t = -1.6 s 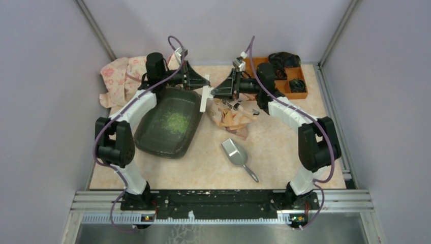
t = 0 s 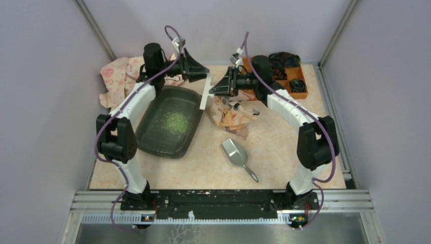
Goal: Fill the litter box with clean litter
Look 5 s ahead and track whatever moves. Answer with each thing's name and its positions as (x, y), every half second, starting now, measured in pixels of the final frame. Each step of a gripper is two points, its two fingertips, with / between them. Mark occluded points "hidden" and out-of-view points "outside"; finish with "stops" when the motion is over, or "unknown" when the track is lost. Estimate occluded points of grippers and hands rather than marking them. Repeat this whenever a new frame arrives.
white bag clip: (207, 92) (216, 92) (226, 91) (236, 79) (246, 69) (242, 74) (234, 80) (221, 87) (215, 92) stops
robot's left gripper: (208, 75)/(208, 70) (203, 68)/(203, 67) (203, 85)/(214, 84) (204, 79)/(218, 79) (223, 95)/(236, 88) (228, 100)/(240, 93) (228, 100)/(228, 100) (219, 102)/(219, 102) stops
robot's right gripper: (210, 92)/(211, 93) (227, 78)/(229, 77) (226, 87)/(229, 86) (239, 71)/(242, 69) (248, 73)/(251, 71) (248, 81)/(251, 79) (242, 84)/(245, 82) (224, 87)/(226, 85) (217, 93)/(219, 90) (217, 94)/(219, 92) (218, 90)/(220, 87)

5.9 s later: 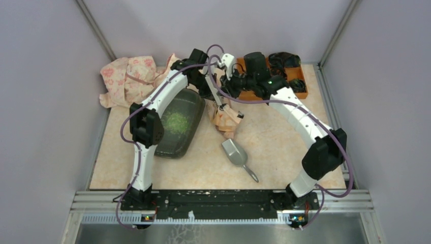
white bag clip: (214, 90) (215, 92) (227, 107) (240, 124) (244, 125) hidden hidden hidden hidden hidden hidden
peach printed litter bag: (226, 113) (226, 113) (225, 112) (225, 111) (225, 110) (224, 110) (224, 109) (223, 109) (223, 108) stops
robot's left gripper: (220, 101)/(220, 101) (220, 101)/(220, 101) (220, 100)/(220, 100) (218, 96)/(218, 96) (215, 94)/(215, 94) stops
robot's right gripper: (217, 93)/(219, 90) (217, 94)/(218, 92) (232, 101)/(234, 98) (242, 123)/(244, 121) (249, 125)/(251, 122) (247, 123)/(248, 121) (245, 124)/(246, 121) (244, 124)/(246, 122) (245, 123)/(246, 120) (235, 114)/(236, 111) (232, 112)/(233, 109)

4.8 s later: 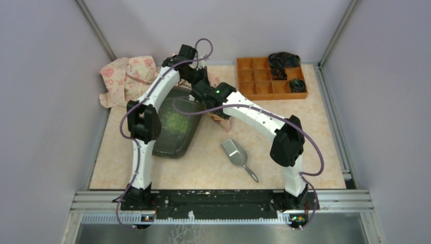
white bag clip: hidden hidden hidden hidden hidden hidden (232, 111) (237, 112) (238, 111) (249, 109) (268, 107)
peach printed litter bag: (221, 106) (222, 107) (225, 108) (227, 110) (227, 110) (227, 111) (227, 112) (227, 113) (227, 113) (231, 113) (238, 113)
robot's left gripper: (213, 93)/(213, 93) (213, 93)/(213, 93) (219, 96)/(219, 96) (222, 98)/(222, 98) (223, 100)/(223, 100) (223, 98)/(223, 98) (222, 98)/(222, 98) (219, 93)/(221, 93) (213, 91)/(214, 91) stops
robot's right gripper: (232, 112)/(233, 109) (232, 112)/(233, 109) (236, 115)/(238, 113) (235, 111)/(237, 109) (236, 114)/(237, 111) (231, 114)/(236, 106) (228, 109)/(235, 101) (225, 108)/(234, 99) (228, 105)/(228, 105) (236, 98)/(236, 98) (262, 93)/(263, 92)

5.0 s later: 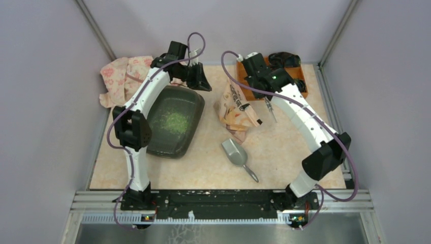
white bag clip: (269, 107) (256, 109) (236, 104) (223, 100) (218, 104) (216, 103) (214, 101) (215, 101) (215, 100) (214, 99) (217, 97)
robot's left gripper: (210, 90)/(212, 89) (210, 90)/(211, 90) (217, 101)/(219, 99) (218, 98)/(217, 98) (219, 96)/(218, 98) (221, 99)/(221, 99) (218, 97)/(217, 97) (218, 96)/(218, 96) (218, 95)/(217, 95) (218, 95)/(217, 95) (218, 91)/(216, 91)
robot's right gripper: (262, 92)/(263, 92) (250, 91)/(250, 90) (229, 83)/(229, 83) (212, 82)/(212, 82) (210, 84)/(210, 84) (209, 87)/(210, 86) (228, 91)/(231, 91) (224, 100)/(225, 99) (219, 101)/(220, 100) (217, 101)/(218, 100) (219, 97)/(220, 97)

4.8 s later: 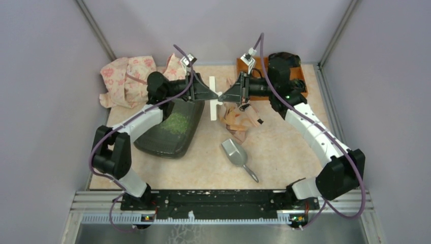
white bag clip: (214, 98) (224, 93) (255, 102) (271, 105) (275, 104) (270, 107) hidden hidden hidden hidden hidden
peach printed litter bag: (238, 113) (238, 113) (238, 113) (238, 113) (238, 113) (236, 113) (233, 114) (230, 114) (227, 114) stops
robot's left gripper: (219, 96)/(218, 95) (209, 78)/(209, 77) (222, 86)/(226, 86) (221, 100)/(237, 101) (241, 117)/(259, 110) (232, 115)/(246, 107) (235, 110)/(236, 109) (224, 108)/(228, 107) (221, 109)/(225, 108) stops
robot's right gripper: (219, 98)/(219, 98) (228, 94)/(228, 94) (258, 102)/(258, 102) (275, 104)/(275, 104) (279, 105)/(280, 105) (274, 107)/(275, 107) (270, 110)/(270, 109) (261, 120)/(262, 120) (253, 121)/(254, 120) (244, 120)/(244, 120) (242, 121)/(242, 121)

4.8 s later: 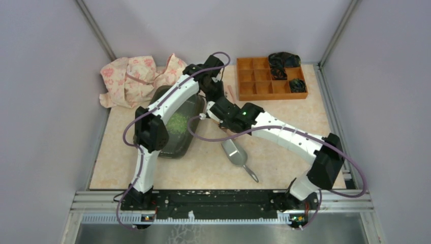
robot's left gripper: (221, 109)/(225, 107) (221, 106)/(225, 105) (215, 102)/(220, 100) (204, 90)/(208, 87) (202, 83)/(206, 80) (205, 84)/(211, 80) (205, 84)/(212, 79) (205, 83)/(212, 78) (201, 82)/(215, 73) (203, 83)/(218, 75) (203, 86)/(219, 79)
robot's right gripper: (241, 121)/(242, 120) (244, 118)/(244, 117) (245, 117)/(245, 117) (246, 117)/(246, 116) (246, 116)/(246, 115) (250, 118)/(250, 118) (247, 115)/(247, 114) (246, 111)/(246, 111) (246, 112)/(247, 112) (245, 109)/(245, 109) (242, 108)/(243, 108)

